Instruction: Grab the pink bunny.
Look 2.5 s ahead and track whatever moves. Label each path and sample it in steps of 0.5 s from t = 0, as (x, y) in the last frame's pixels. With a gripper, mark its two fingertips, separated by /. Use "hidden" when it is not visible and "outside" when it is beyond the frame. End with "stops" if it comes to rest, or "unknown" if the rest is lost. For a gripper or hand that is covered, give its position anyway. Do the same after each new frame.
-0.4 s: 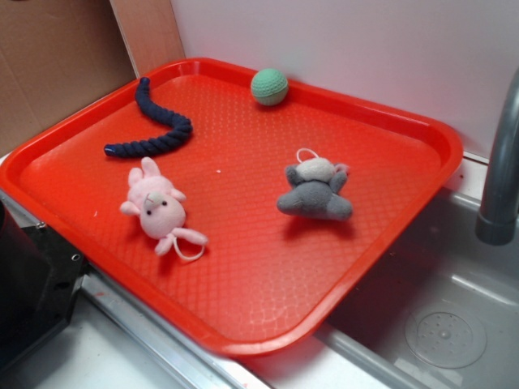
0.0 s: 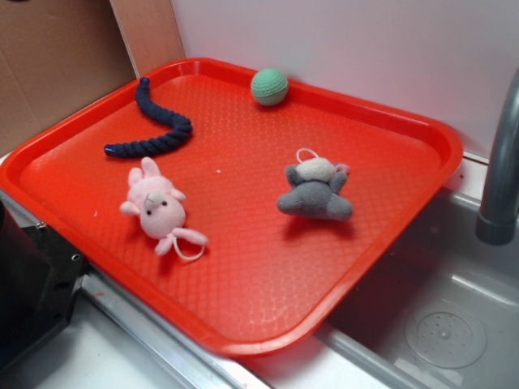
robot's right gripper: outside outside/(56, 10) (30, 92)/(108, 71) (84, 170)/(156, 151) (123, 213)/(179, 199) (133, 220)/(172, 209)

